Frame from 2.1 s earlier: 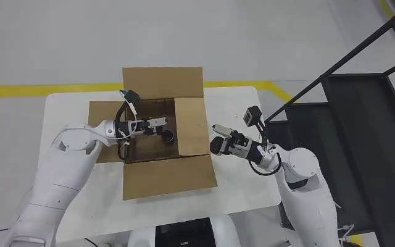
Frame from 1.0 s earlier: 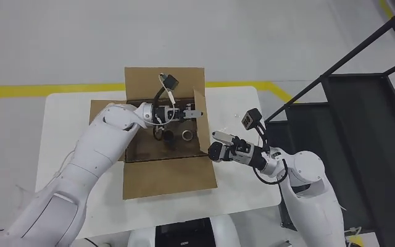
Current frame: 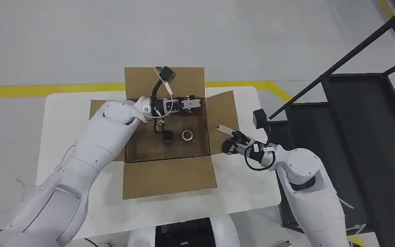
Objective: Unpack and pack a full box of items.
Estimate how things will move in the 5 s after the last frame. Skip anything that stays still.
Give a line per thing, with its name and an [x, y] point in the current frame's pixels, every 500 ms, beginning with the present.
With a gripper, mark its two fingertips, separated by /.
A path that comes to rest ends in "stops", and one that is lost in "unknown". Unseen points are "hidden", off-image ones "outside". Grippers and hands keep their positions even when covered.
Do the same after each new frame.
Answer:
robot's left gripper: [200, 103]/[199, 103] [160, 117]/[152, 119] [139, 130]/[122, 136] [127, 137]/[108, 143] [113, 138]/[87, 147] [80, 145]/[48, 152] stops
robot's right gripper: [218, 126]/[223, 145] [201, 133]/[215, 151] [206, 121]/[217, 139] [210, 124]/[223, 142] [206, 112]/[219, 128] [156, 135]/[186, 137] [154, 131]/[187, 133] [154, 131]/[187, 133] [154, 133]/[187, 134] [149, 136]/[182, 135] [150, 135]/[180, 137]

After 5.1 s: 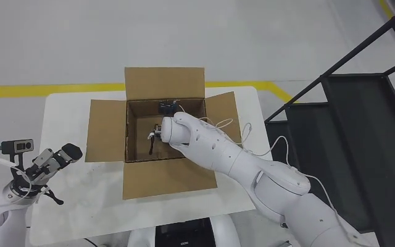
gray metal pipe sleeve: hidden hidden [176, 128] [200, 127] [216, 131] [233, 135] [249, 138] stops
robot's right gripper: [153, 135]/[178, 136] [157, 131]/[172, 132] [167, 126]/[182, 129] [197, 123]/[209, 126] [234, 135]/[242, 138] [263, 135]/[267, 141] [248, 133]/[258, 140] [245, 129]/[255, 135] [245, 132]/[255, 139] [241, 126]/[262, 142] [261, 108]/[283, 130]

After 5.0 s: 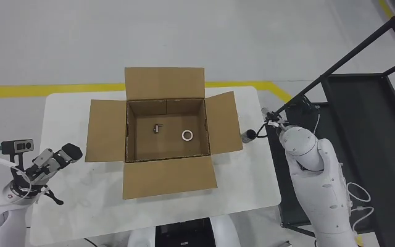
robot's right gripper: [261, 108]/[283, 130] [221, 106]/[244, 105] [167, 129]/[199, 112] [166, 129]/[198, 112] [166, 129]/[198, 112] [154, 131]/[185, 114] [138, 138]/[170, 125] [136, 134]/[169, 124] [138, 136]/[170, 127] [139, 129]/[171, 125] [141, 126]/[172, 124]

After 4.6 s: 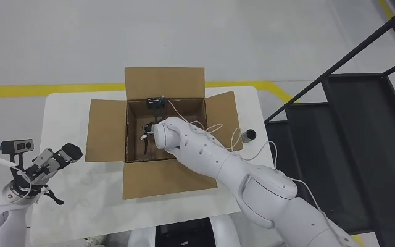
small metal elbow fitting: hidden hidden hidden hidden hidden [154, 123] [174, 124] [194, 131] [213, 136] [232, 136] [247, 142]
robot's right gripper: [140, 128]/[172, 125] [141, 127]/[171, 124] [152, 127]/[157, 126] [153, 123]/[154, 123] [147, 118]/[148, 118] [152, 123]/[153, 123] [171, 125]/[172, 125] [199, 134]/[200, 133] [202, 139]/[202, 138] [214, 134]/[214, 134] [253, 148]/[253, 147]

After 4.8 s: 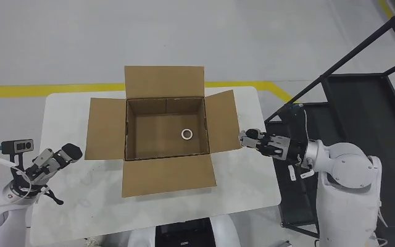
small metal elbow fitting: [243, 136] [254, 152] [261, 164] [257, 161] [252, 157] [252, 156] [252, 156] [252, 156] [252, 156] hidden hidden
robot's right gripper: [241, 139]/[242, 138] [265, 156]/[265, 156] [260, 165]/[260, 165] [254, 160]/[255, 159] [250, 157]/[251, 157] [246, 156]/[257, 154] [254, 144]/[274, 144] [227, 150]/[236, 136] [173, 145]/[199, 130] [165, 140]/[194, 124] [165, 140]/[194, 124]

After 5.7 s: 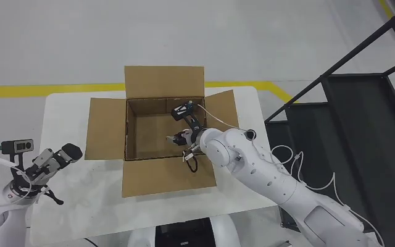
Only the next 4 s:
silver metal ring: [187, 134] [187, 134] [187, 134] [187, 134] hidden hidden hidden hidden [173, 125]
robot's right gripper: [165, 140]/[194, 124] [167, 144]/[197, 130] [172, 139]/[195, 132] [180, 134]/[193, 131] [183, 133]/[193, 130] [185, 134]/[194, 131] [186, 135]/[191, 133] [184, 129]/[184, 129] [176, 121]/[176, 121]

